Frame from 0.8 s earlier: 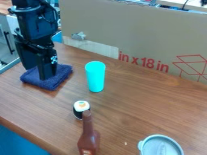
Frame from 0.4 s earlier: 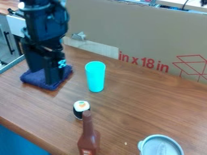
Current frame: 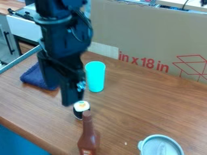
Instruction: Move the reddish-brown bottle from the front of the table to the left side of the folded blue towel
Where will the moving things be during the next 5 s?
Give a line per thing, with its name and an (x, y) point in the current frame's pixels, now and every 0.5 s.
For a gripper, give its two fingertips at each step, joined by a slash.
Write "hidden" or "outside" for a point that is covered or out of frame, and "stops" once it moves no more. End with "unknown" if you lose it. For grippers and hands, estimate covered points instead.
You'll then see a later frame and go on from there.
reddish-brown bottle: (89, 138) (87, 136) (78, 129) (70, 121) (61, 114) (35, 95) (9, 76) (0, 86) (0, 88) stops
black robot gripper: (71, 104)/(53, 88) (89, 132)/(72, 113) (76, 122)/(63, 108) (64, 113)/(53, 103) (51, 103)/(44, 97) (27, 84)/(22, 80) (4, 66)/(0, 62) (0, 75)/(0, 70) (0, 74)/(0, 67) (1, 63)/(0, 57) (34, 62)/(24, 54)

